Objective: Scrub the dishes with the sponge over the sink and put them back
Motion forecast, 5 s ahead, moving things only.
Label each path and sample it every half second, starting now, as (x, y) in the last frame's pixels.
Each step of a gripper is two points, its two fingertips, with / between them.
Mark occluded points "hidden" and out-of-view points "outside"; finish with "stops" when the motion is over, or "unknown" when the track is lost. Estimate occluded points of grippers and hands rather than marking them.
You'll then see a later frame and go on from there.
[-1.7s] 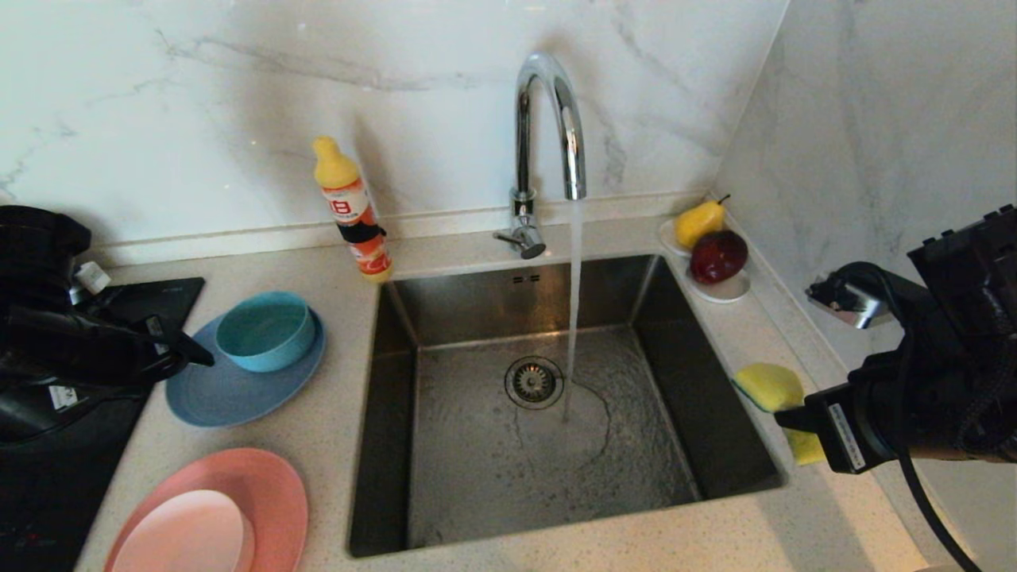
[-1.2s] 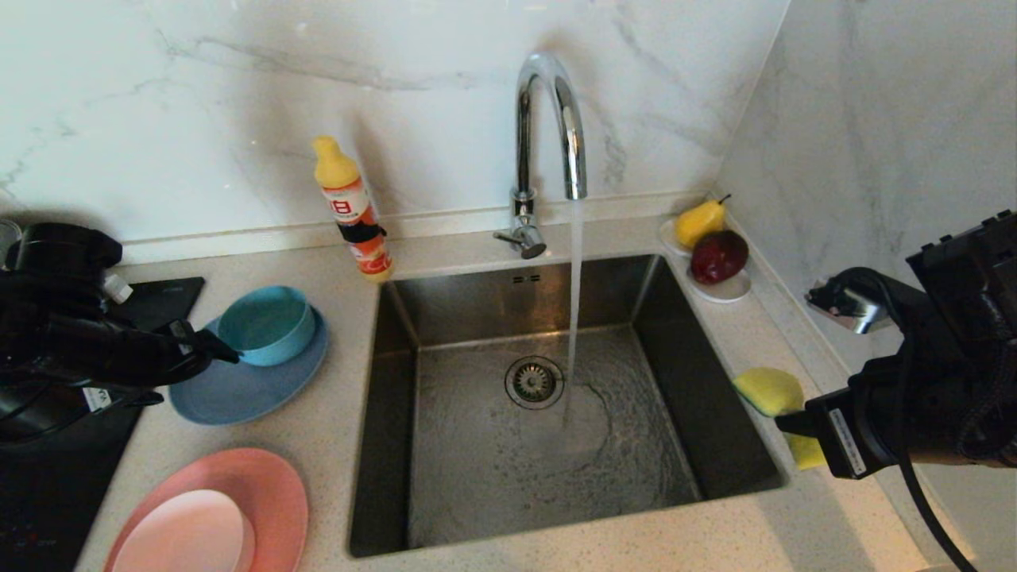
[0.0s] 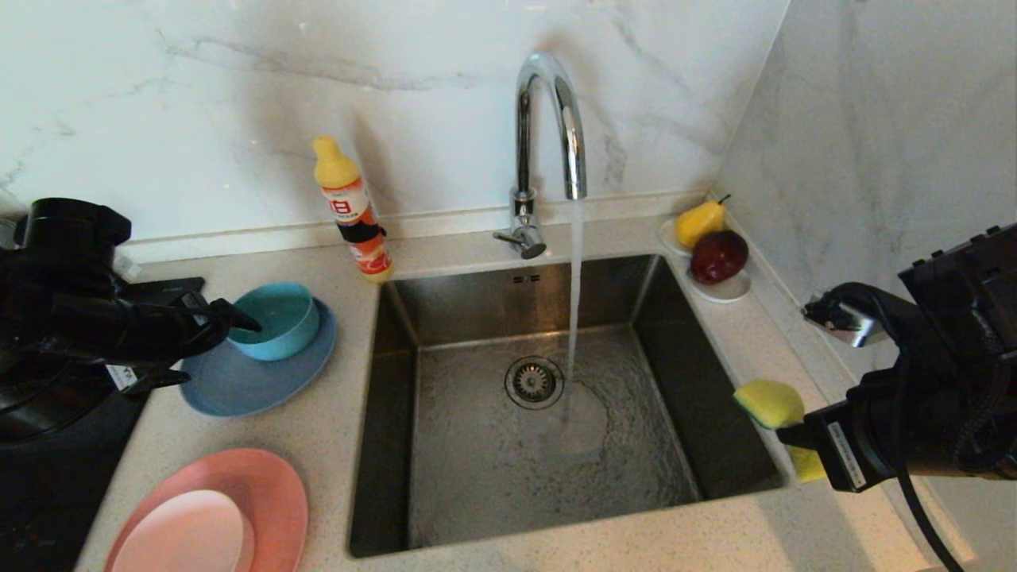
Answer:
teal bowl: (272, 323) (272, 323) (272, 323) (262, 328) (247, 337) (235, 343) (224, 350) (213, 357) (188, 329) (142, 274) (174, 232)
blue plate: (257, 356) (257, 356) (257, 356) (246, 363) (228, 372) (221, 375) stops
yellow-green sponge: (785, 429) (778, 428) (772, 426) (770, 423) (769, 416) (768, 413) (768, 414) (769, 415) (770, 416) (772, 415) (772, 405)
robot's left gripper: (186, 378)/(254, 327) (197, 385)/(264, 336) (192, 387)/(261, 341) (172, 389)/(245, 345) (146, 395)/(223, 349) (146, 404)/(222, 359) (171, 384)/(195, 370) (173, 381)/(174, 381) (151, 354)/(152, 353) (89, 299)/(90, 299) (121, 250)/(122, 249)
robot's right gripper: (788, 433)/(789, 432) (785, 435)/(787, 434) (774, 430)/(776, 430) (774, 428)/(775, 428) (772, 422)/(773, 421) (770, 417)/(771, 417) (771, 418)/(772, 417) (773, 420)/(775, 420) (772, 420)/(773, 419) (775, 418)/(776, 417) (774, 410)/(776, 409)

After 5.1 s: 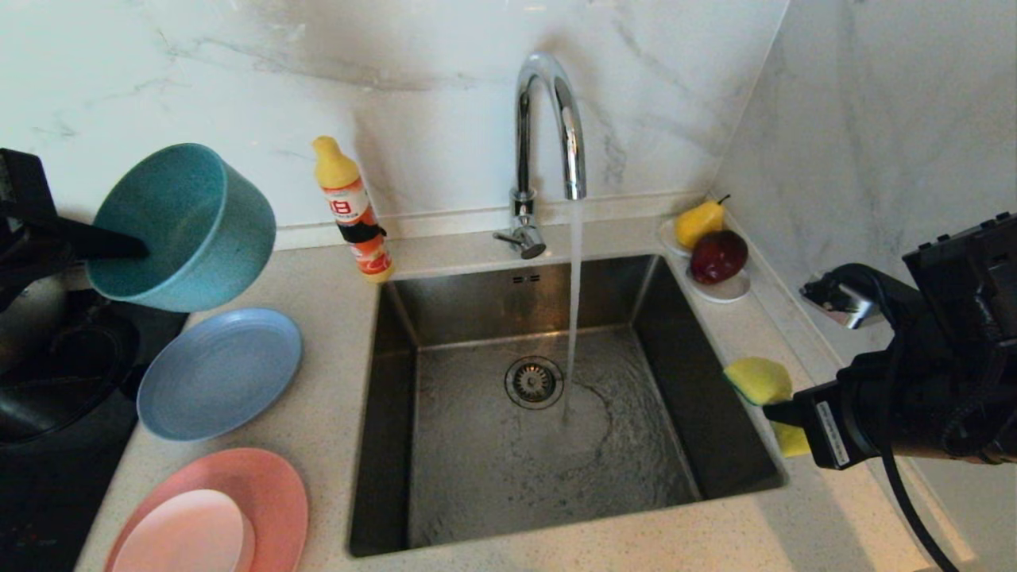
teal bowl: (181, 227) (327, 312) (453, 315) (520, 326) (545, 337) (551, 337) (557, 337) (519, 307) (475, 273) (439, 196) (419, 107)
yellow-green sponge: (772, 404) (775, 396) (782, 394) (785, 392) (783, 386) (780, 388) (777, 389) (774, 394) (770, 400) (764, 404) (760, 406)
robot's left gripper: (137, 251)/(139, 251) (282, 317)/(283, 317) (408, 318)/(409, 317) (474, 330)/(475, 330) (501, 339)/(502, 339) (515, 332)/(516, 332) (516, 337)/(517, 336) (500, 342)/(501, 342) (434, 293)/(435, 292) (384, 197)/(385, 197) (369, 106)/(370, 106)

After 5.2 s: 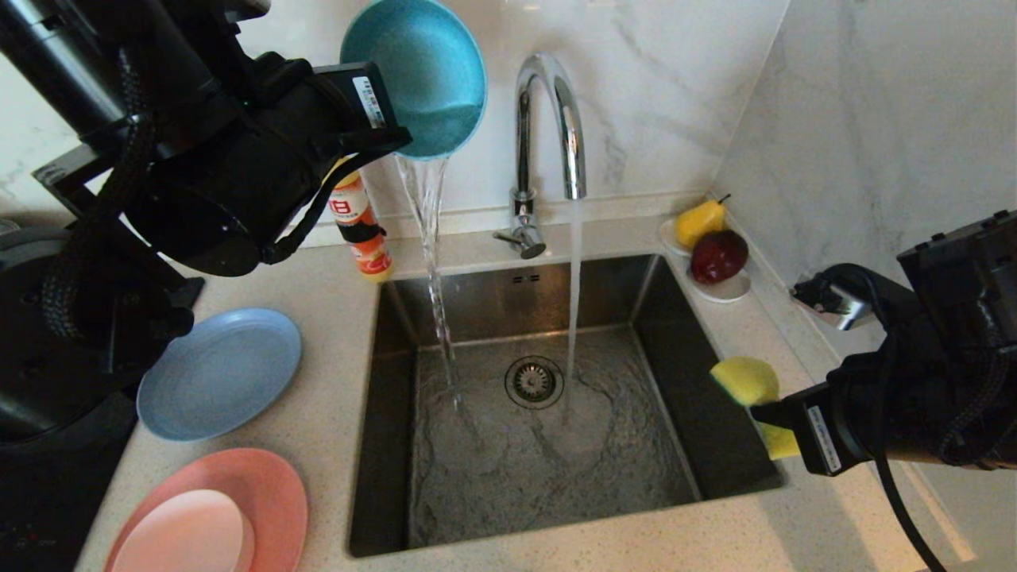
teal bowl: (413, 75) (393, 27) (385, 26) (413, 134) (434, 359) (445, 385) (492, 367) (508, 343) (508, 335) (507, 335) (504, 326)
yellow-green sponge: (760, 407) (758, 408) (758, 407) (758, 399) (728, 399) (688, 410) (612, 419) (555, 414) (551, 400) (540, 378) (542, 356)
robot's left gripper: (357, 80)/(358, 79) (324, 16)/(326, 16) outside (356, 110)/(357, 111) (391, 326)/(392, 327) (408, 374)/(409, 374) (444, 348)/(445, 349) (457, 325)/(458, 325) (454, 317)/(455, 317) (452, 315)/(453, 315) (448, 307)/(449, 307)
robot's right gripper: (762, 410)/(763, 409) (760, 412)/(762, 412) (760, 412)/(761, 411) (762, 401)/(764, 401) (727, 401)/(728, 400) (694, 422)/(695, 420) (603, 421)/(604, 419) (547, 424)/(549, 423) (548, 403)/(550, 402) (537, 377)/(539, 378) (543, 356)/(545, 356)

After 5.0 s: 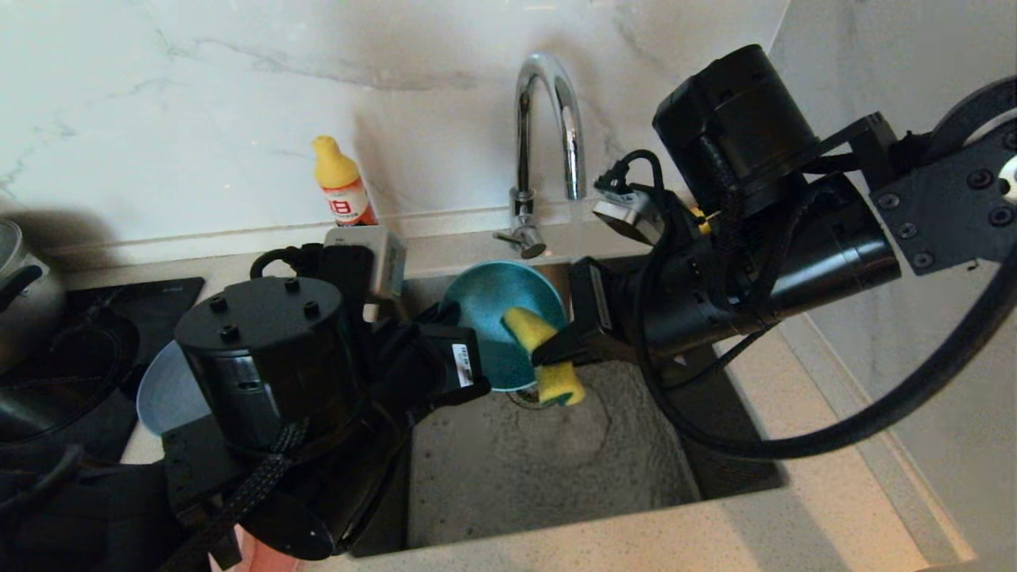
teal bowl: (504, 326) (509, 349) (518, 355) (518, 355) (515, 343) (516, 332) (516, 334) (515, 334) (512, 336) (509, 342) (506, 334)
yellow-green sponge: (542, 356) (540, 335) (539, 336) (555, 341) (557, 355) (529, 391) (520, 400) (547, 371) (561, 343) (552, 333) (538, 351)
robot's left gripper: (448, 307)/(449, 307) (458, 329)/(459, 329) (463, 329)/(464, 330) (463, 329)/(464, 329) (460, 317)/(461, 317) (461, 309)/(462, 309) (461, 311)/(462, 311) (459, 308)/(461, 308) (457, 314)/(458, 314) (454, 321)/(455, 322) (452, 312)/(454, 312)
robot's right gripper: (543, 356)/(545, 356) (536, 339)/(538, 339) (534, 332)/(536, 332) (554, 340)/(556, 341) (557, 355)/(559, 356) (520, 392)/(522, 393) (507, 407)/(509, 407) (552, 374)/(554, 374) (559, 344)/(561, 344) (546, 327)/(547, 328) (530, 347)/(531, 347)

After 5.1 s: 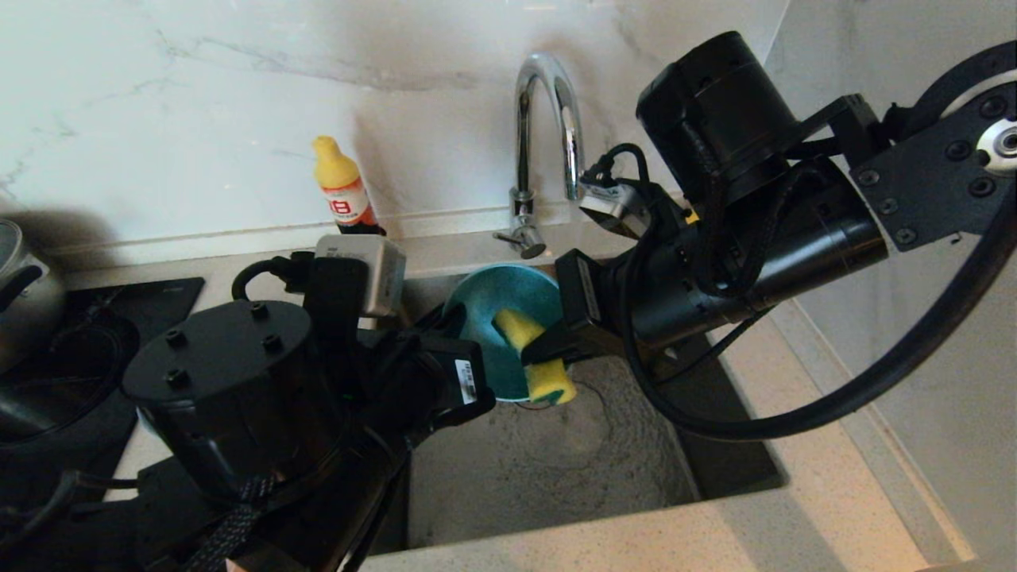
teal bowl: (505, 332) (507, 333) (509, 332) (510, 330) (508, 332) (510, 332) (514, 349) (528, 358) (546, 340) (540, 325) (540, 329)
yellow-green sponge: (534, 356) (523, 387) (531, 383) (570, 347) (594, 321) (629, 299) (676, 290) (717, 285) (726, 282) (718, 284) (717, 290)
robot's left gripper: (453, 309)/(454, 309) (452, 310)/(453, 310) (453, 308)/(454, 308) (452, 309)/(453, 309) (450, 312)/(451, 312) (450, 309)/(451, 309) (449, 325)/(450, 325) (481, 346)/(483, 346) (501, 338)/(501, 338) (502, 325)/(503, 325) (504, 330)/(505, 330)
robot's right gripper: (532, 356)/(533, 357) (513, 396)/(515, 396) (525, 388)/(527, 388) (579, 340)/(581, 341) (598, 317)/(600, 318) (626, 302)/(628, 303) (674, 297)/(676, 298) (710, 286)/(711, 287) (722, 287)/(723, 288) (706, 287)/(708, 288) (708, 293)/(709, 294)

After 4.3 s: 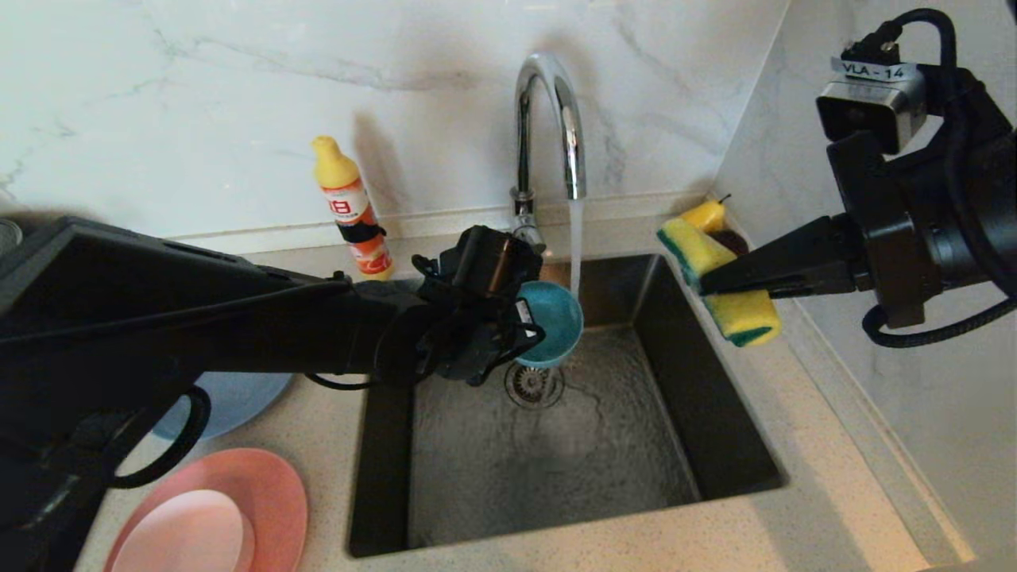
teal bowl: (540, 324) (540, 328) (539, 332) (530, 337) (462, 316) (434, 278) (429, 205) (414, 150) (397, 121) (404, 167) (416, 231)
yellow-green sponge: (718, 283) (717, 288) (716, 293) (715, 299) (715, 307) (711, 318) (700, 318) stops
robot's left gripper: (498, 329)/(498, 329) (505, 327)/(506, 327) (501, 334)/(502, 333) (488, 341)/(489, 340) (409, 314)/(410, 314) (383, 267)/(384, 267) (378, 188)/(379, 188) (356, 138)/(357, 138) (333, 111)/(335, 110) (338, 126)/(339, 126) (366, 221)/(367, 221)
robot's right gripper: (711, 285)/(712, 287) (708, 292)/(709, 293) (708, 298)/(709, 299) (708, 303)/(709, 304) (707, 309)/(708, 310) (704, 320)/(705, 321) (696, 319)/(698, 320) (686, 317)/(687, 318) (684, 318)/(685, 319) (684, 316)/(686, 317) (691, 312)/(692, 313)

